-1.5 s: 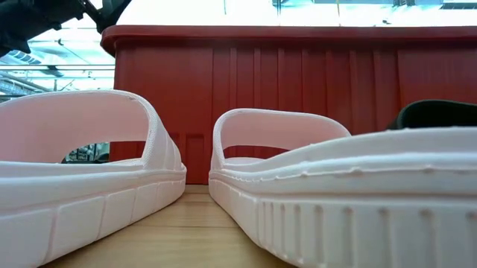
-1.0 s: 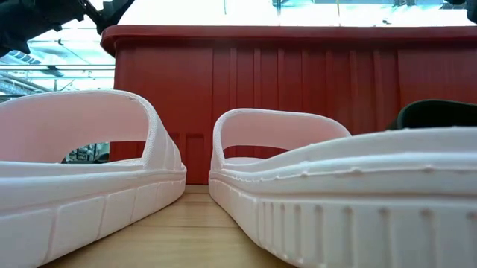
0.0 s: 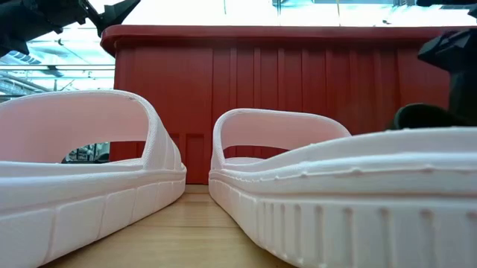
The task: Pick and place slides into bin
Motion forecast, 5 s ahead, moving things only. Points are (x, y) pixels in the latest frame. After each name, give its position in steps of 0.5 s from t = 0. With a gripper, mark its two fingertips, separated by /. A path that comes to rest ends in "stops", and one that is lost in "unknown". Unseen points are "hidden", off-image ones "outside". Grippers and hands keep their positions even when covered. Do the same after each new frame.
black slide sandal: (436, 132) (428, 132) (420, 132) (406, 102) (380, 56) (327, 25) (295, 11) hidden hidden (304, 16) (325, 22)
pink slide sandal: (346, 190) (346, 190) (346, 190) (316, 191) (277, 192) stops
left gripper: (140, 1)/(136, 0) (140, 2)/(137, 0) (141, 3)/(138, 0) (141, 3)/(139, 0) (141, 3)/(139, 0) (142, 4)/(140, 1) (142, 6)/(140, 3) (144, 10)/(142, 7) (154, 13)/(151, 10) (164, 15)/(161, 14) (177, 15)/(174, 13)
right gripper: (453, 130)/(474, 134) (444, 132)/(462, 136) (436, 135)/(449, 138) outside outside outside outside outside outside outside (328, 31)/(337, 31)

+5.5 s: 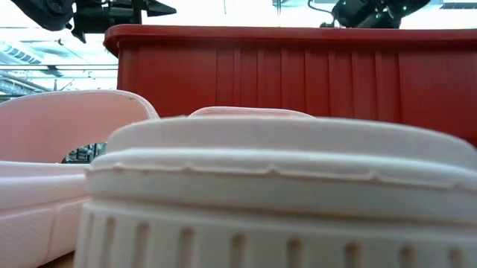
right gripper: (337, 52)/(346, 54) (341, 77)/(350, 79) (347, 99)/(356, 100) (351, 112)/(360, 114) (352, 118)/(361, 119) (349, 119)/(365, 121) (346, 119)/(369, 121) (346, 114)/(372, 116) (349, 96)/(374, 98) (344, 70)/(367, 72) (329, 51)/(347, 47)

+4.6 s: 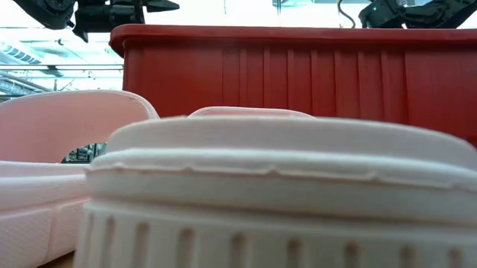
left gripper: (180, 8)/(177, 5) (185, 10)/(183, 7) (190, 12)/(188, 8) (194, 13)/(192, 9) outside outside outside outside outside outside outside
right gripper: (343, 65)/(365, 67) (325, 47)/(343, 42) (308, 29)/(320, 18) (297, 18)/(306, 3) outside outside outside outside outside outside outside

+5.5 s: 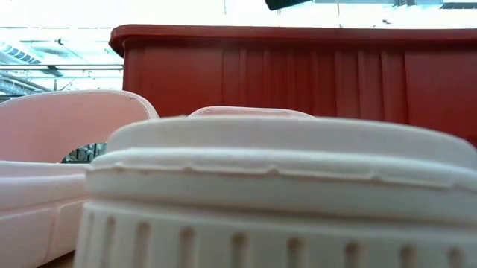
pink slide sandal: (277, 192) (277, 192) (277, 192) (277, 192) (280, 186) (314, 187) (334, 189) (333, 135) (318, 78) (285, 41) (259, 15)
right gripper: (266, 2)/(271, 9) (248, 30)/(261, 34) (237, 56)/(256, 61) (251, 93)/(274, 109) (246, 123)/(276, 138) (247, 129)/(263, 138) (248, 133)/(255, 139) (253, 100)/(260, 106) (257, 74)/(265, 80) outside outside

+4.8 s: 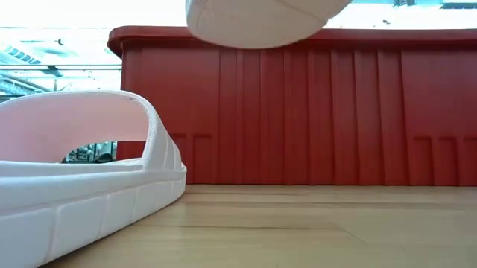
pink slide sandal: (265, 19) (251, 10) (244, 4) (249, 3) (258, 5) (273, 11) (282, 15) hidden hidden hidden hidden
left gripper: outside outside outside outside outside outside outside (186, 16)/(186, 13) (185, 18)/(189, 3) stops
right gripper: outside outside outside outside outside outside outside (297, 54)/(306, 55) (298, 73)/(307, 75) (299, 96)/(308, 97) (300, 111)/(309, 113)

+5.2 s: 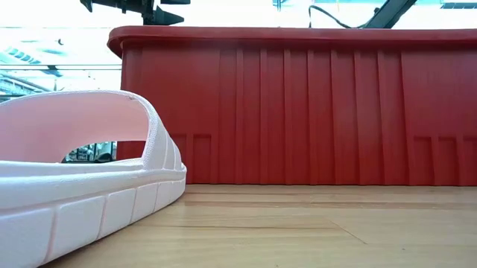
right gripper: (301, 116)/(310, 118) (295, 118)/(319, 120) (295, 115)/(320, 118) (297, 97)/(322, 98) (296, 70)/(319, 72) (287, 43)/(306, 45) (276, 29)/(290, 32) outside outside outside outside

